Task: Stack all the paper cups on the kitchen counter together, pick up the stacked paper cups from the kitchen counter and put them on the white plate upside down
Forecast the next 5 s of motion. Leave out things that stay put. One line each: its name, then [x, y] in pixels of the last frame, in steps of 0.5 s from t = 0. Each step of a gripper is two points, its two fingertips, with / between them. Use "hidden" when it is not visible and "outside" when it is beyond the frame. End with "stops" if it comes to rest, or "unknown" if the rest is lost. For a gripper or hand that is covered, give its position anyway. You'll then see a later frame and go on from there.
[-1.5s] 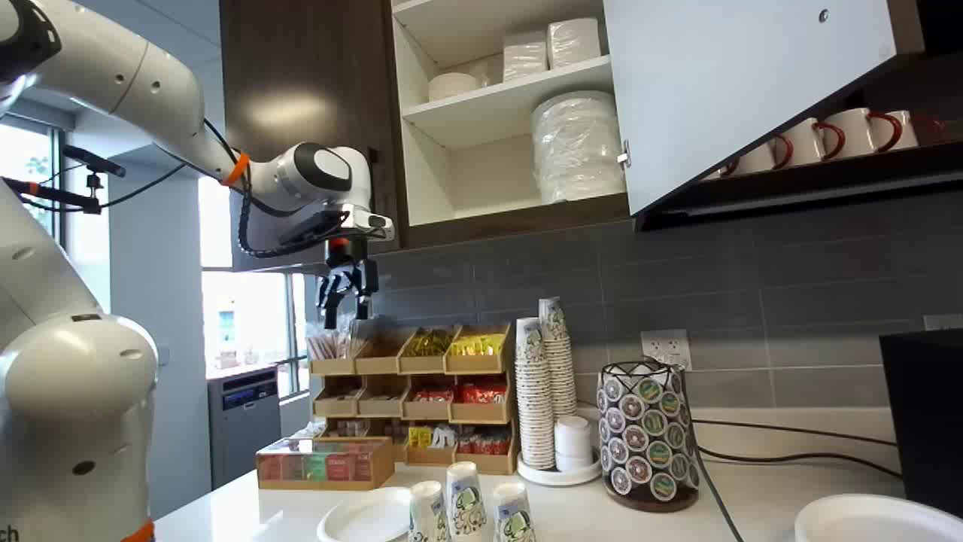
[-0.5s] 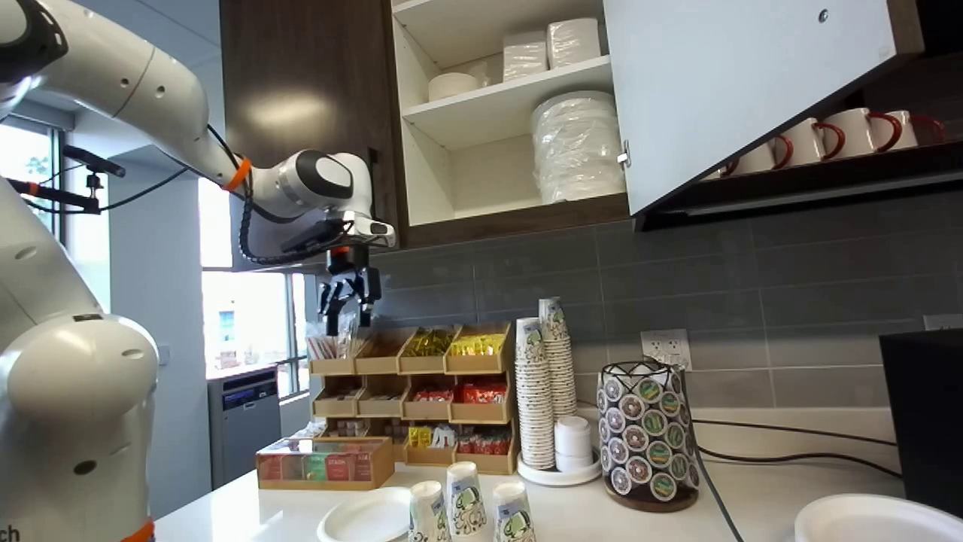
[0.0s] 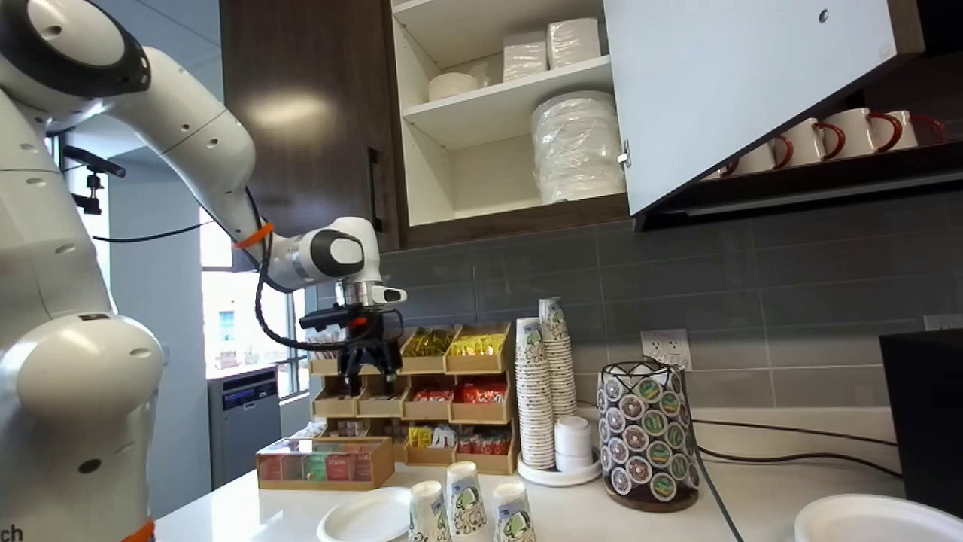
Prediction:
patterned paper cup: [429, 516] [429, 516] [429, 516] [429, 516] [429, 516] [430, 516] [424, 488] [418, 458] [436, 435] [454, 435] [466, 452]
gripper: [390, 395]/[358, 397] [395, 416]/[364, 415] [412, 450]/[383, 444] [427, 492]/[396, 482] [441, 500]/[412, 489] [441, 504]/[420, 495] [434, 486]/[413, 480] [430, 436]/[408, 434] [446, 406]/[424, 407] [466, 418]/[444, 418] [481, 431]/[459, 430]

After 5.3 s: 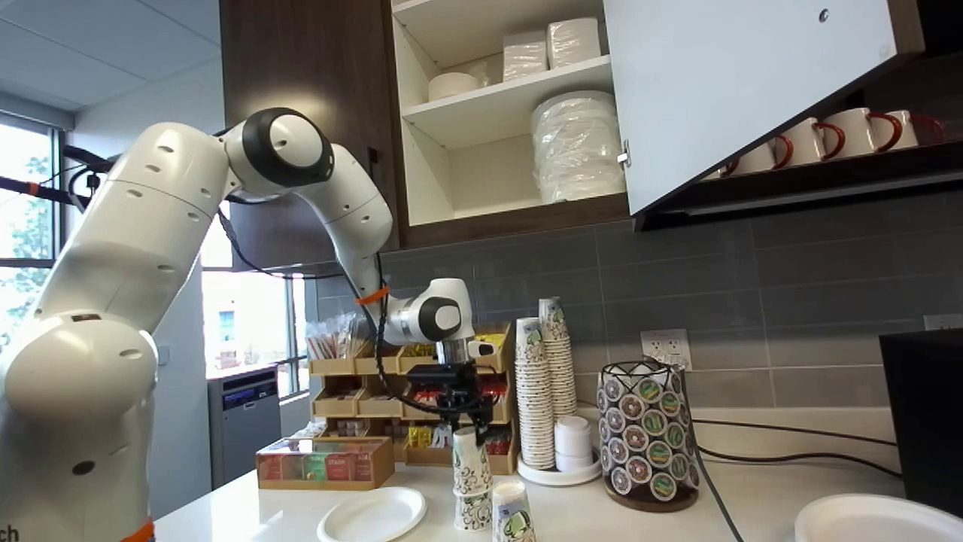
patterned paper cup: [471, 461] [471, 475] [471, 488] [471, 488] [471, 485] [468, 465] [479, 436] [498, 410] [499, 431] [502, 453] [501, 480]
patterned paper cup: [471, 495] [471, 496] [471, 497] [471, 497] [471, 494] [469, 474] [481, 445] [501, 420] [501, 442] [503, 464] [502, 490]
gripper: [481, 445]/[459, 443] [483, 469]/[461, 465] [484, 469]/[462, 464] [484, 470]/[462, 465] [483, 470]/[461, 464] [476, 460]/[454, 455] [483, 407]/[462, 405] [507, 386]/[487, 385] [506, 412]/[486, 406] [510, 436]/[491, 428] [512, 457]/[494, 447]

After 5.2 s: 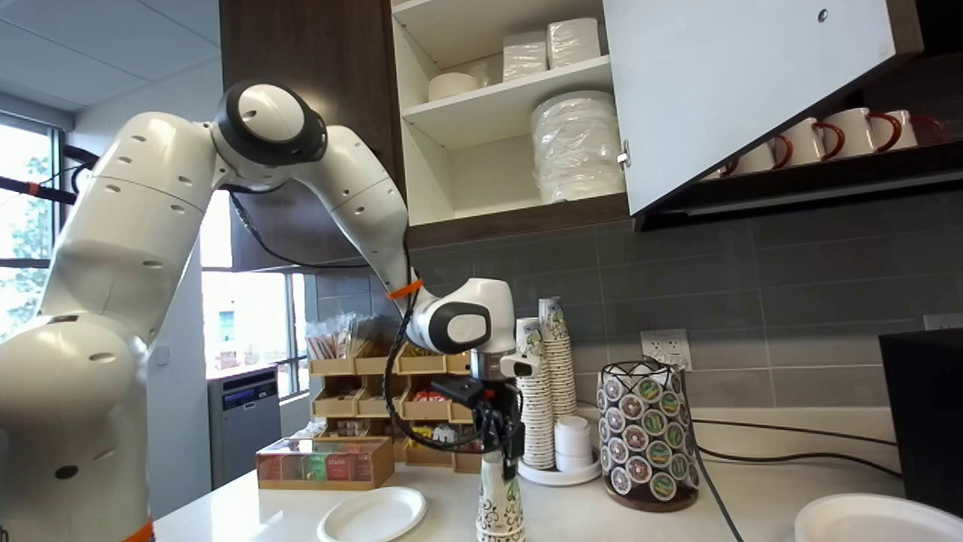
patterned paper cup: [500, 492] [500, 509] [500, 510] [498, 509] [478, 502] [443, 483] [398, 462] [361, 467] [360, 477] [360, 487] [360, 489]
patterned paper cup: [500, 503] [500, 517] [500, 517] [498, 516] [478, 510] [443, 492] [398, 469] [361, 475] [360, 484] [360, 493] [360, 495]
patterned paper cup: [501, 522] [500, 525] [500, 525] [498, 524] [478, 517] [441, 499] [398, 477] [360, 481] [360, 490] [361, 499] [361, 501]
gripper: [510, 477]/[491, 465] [510, 490]/[492, 477] [510, 490]/[492, 478] [510, 489]/[491, 477] [492, 487]/[473, 475] [457, 466]/[438, 457] [411, 442]/[390, 437] [371, 445]/[347, 444] [370, 457]/[344, 457] [374, 466]/[347, 466] [386, 450]/[349, 450]

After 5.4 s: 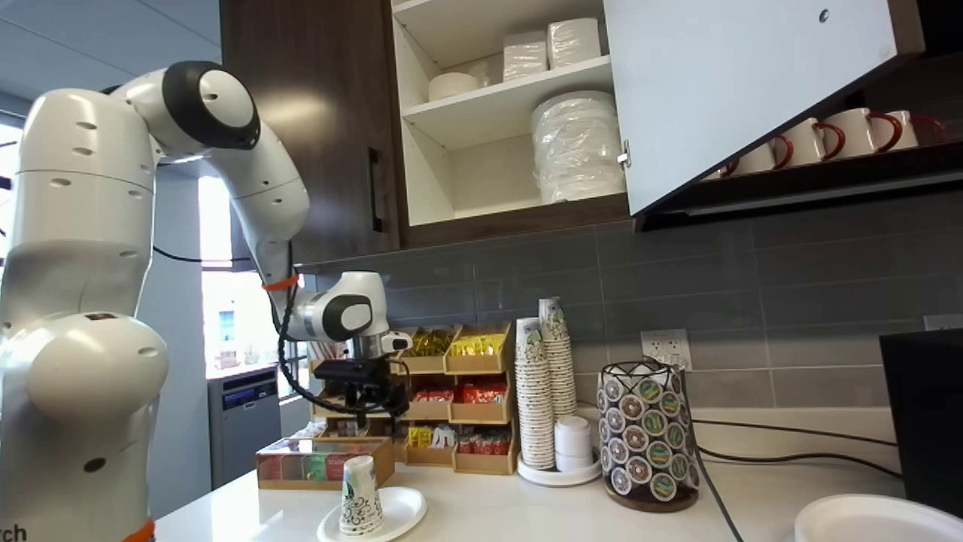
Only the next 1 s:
gripper: [396, 430]/[364, 426] [402, 410]/[374, 403] [397, 398]/[366, 393]

